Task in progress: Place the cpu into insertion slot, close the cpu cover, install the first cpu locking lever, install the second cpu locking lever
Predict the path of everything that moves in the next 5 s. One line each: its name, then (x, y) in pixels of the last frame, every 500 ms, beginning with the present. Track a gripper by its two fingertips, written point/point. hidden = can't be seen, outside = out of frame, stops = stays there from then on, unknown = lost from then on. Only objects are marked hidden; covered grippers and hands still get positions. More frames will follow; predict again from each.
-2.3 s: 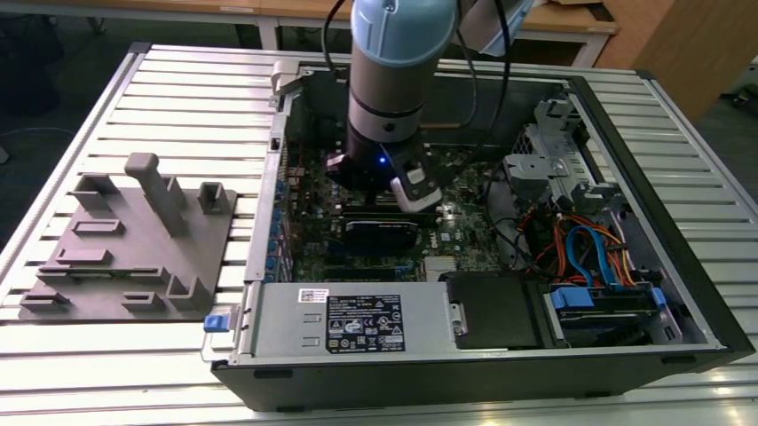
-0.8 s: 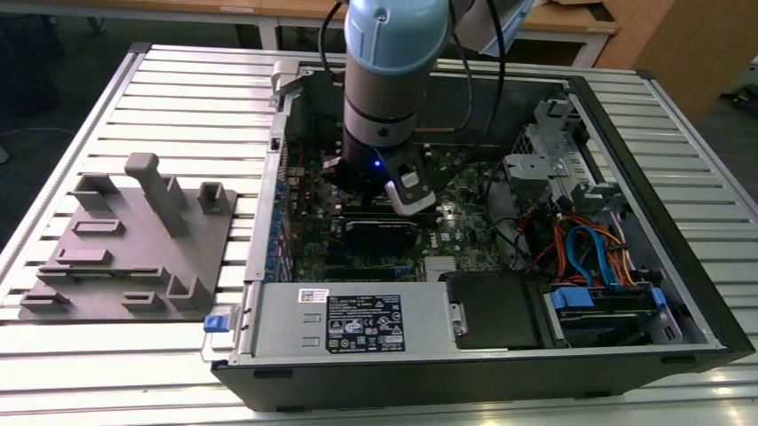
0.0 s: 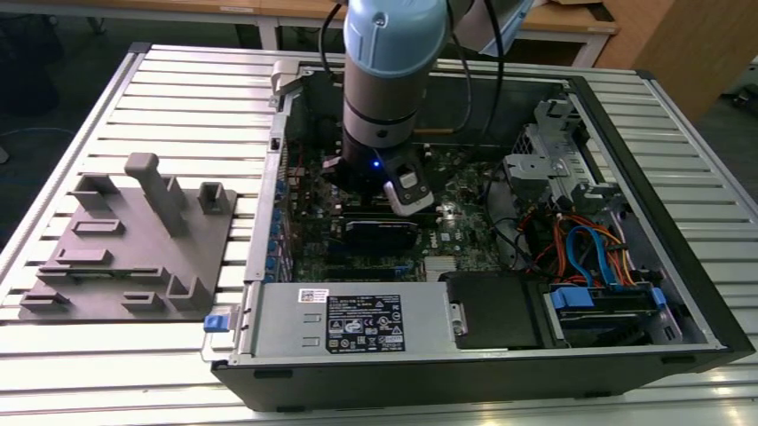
gripper: (367, 208)/(366, 208) (366, 207)/(366, 207) (365, 207)/(365, 207) (365, 206)/(365, 206) (365, 203)/(365, 203) (365, 199)/(365, 199) (365, 194)/(365, 194) (365, 190)/(365, 190) (366, 188)/(365, 188) (368, 186)/(368, 186) (374, 186)/(374, 186)

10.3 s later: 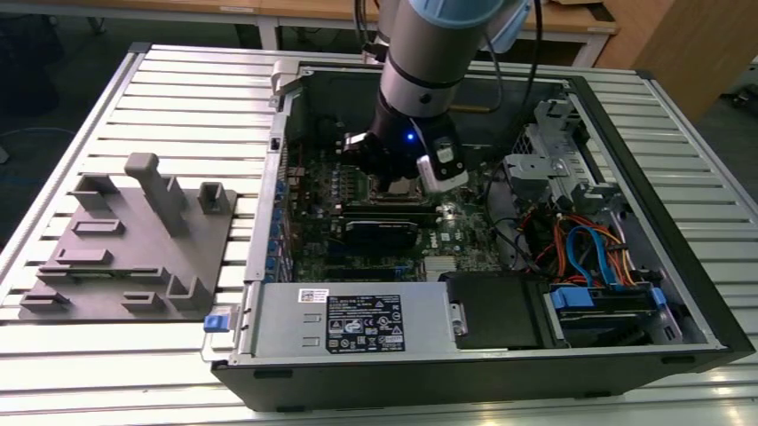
gripper: (383, 196)/(382, 196) (381, 202)/(381, 202) (378, 205)/(378, 205) (373, 205)/(373, 205) (371, 206)/(371, 206) stops

